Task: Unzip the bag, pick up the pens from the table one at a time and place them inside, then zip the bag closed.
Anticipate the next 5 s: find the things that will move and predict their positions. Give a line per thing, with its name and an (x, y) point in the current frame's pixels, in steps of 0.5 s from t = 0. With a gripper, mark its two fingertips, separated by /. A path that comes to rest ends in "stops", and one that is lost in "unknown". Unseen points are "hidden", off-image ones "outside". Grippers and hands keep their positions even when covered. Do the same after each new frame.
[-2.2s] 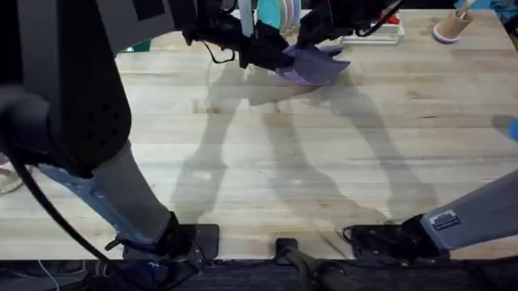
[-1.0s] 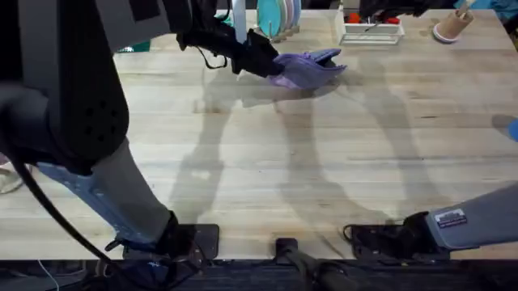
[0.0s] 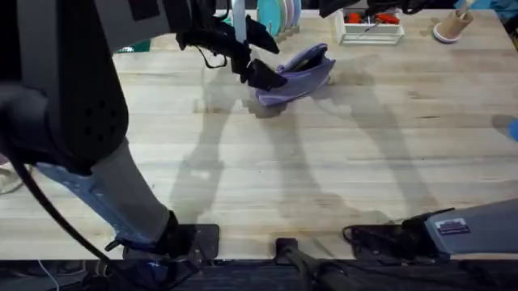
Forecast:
robot's left gripper: (277, 50)/(285, 76) (253, 60)/(264, 81) (232, 57)/(241, 80) (224, 52)/(232, 79) stops
robot's right gripper: (323, 10)/(364, 7) (315, 18)/(355, 11) (275, 34)/(314, 22) (262, 57)/(302, 38) (260, 45)/(300, 31) (260, 48)/(299, 35) (258, 69)/(293, 56) (262, 73)/(290, 62) (267, 70)/(287, 63) (279, 65)/(282, 64) (276, 50)/(276, 50)

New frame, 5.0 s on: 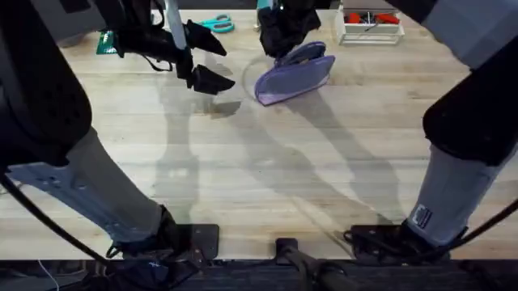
robot's left gripper: (224, 52)/(232, 79) (225, 52)/(232, 79) (245, 57)/(248, 88) (266, 57)/(268, 88) (264, 70)/(268, 96) (267, 67)/(270, 90) (269, 77)/(269, 77) stops
robot's right gripper: (276, 50)/(276, 50) (277, 51)/(277, 51) (277, 51)/(277, 51) (277, 51)/(277, 51) (277, 51)/(277, 51) (276, 51)/(276, 51) (277, 51)/(277, 51) (295, 47)/(295, 47) (340, 38)/(340, 38) (340, 51)/(341, 51) (336, 65)/(336, 65)

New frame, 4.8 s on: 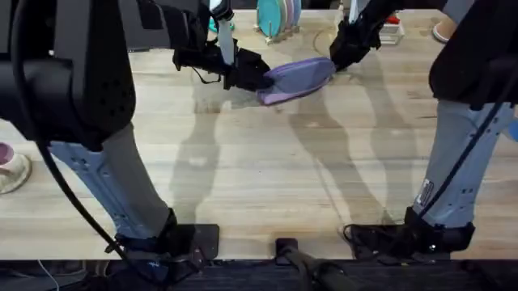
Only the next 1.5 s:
robot's left gripper: (272, 77)/(272, 77) (272, 78)/(272, 78) (271, 78)/(271, 78) (270, 65)/(273, 92)
robot's right gripper: (336, 65)/(336, 65) (337, 58)/(359, 58) (355, 15)/(396, 13) (358, 13)/(399, 12)

